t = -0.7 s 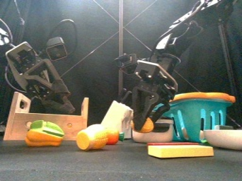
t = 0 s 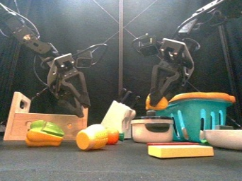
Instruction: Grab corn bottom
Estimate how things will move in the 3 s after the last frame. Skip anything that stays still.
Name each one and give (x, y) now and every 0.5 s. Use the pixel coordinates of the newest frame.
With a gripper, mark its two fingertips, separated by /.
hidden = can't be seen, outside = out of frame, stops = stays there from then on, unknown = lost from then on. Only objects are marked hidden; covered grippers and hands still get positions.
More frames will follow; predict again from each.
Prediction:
yellow toy corn tip: (157, 102) (168, 102) (173, 105) (177, 108) (179, 109) (180, 110) (181, 111)
robot's left gripper: (84, 111)/(87, 101) (74, 105)/(84, 84) (63, 94)/(73, 73) (71, 112)/(87, 103) (81, 117)/(102, 107) (75, 136)/(98, 131) (80, 137)/(96, 135)
robot's right gripper: (147, 96)/(153, 104) (159, 98)/(163, 105) (162, 99)/(167, 107) (168, 104)/(173, 111) (170, 105)/(175, 112) (172, 107)/(177, 114) (172, 108)/(177, 114)

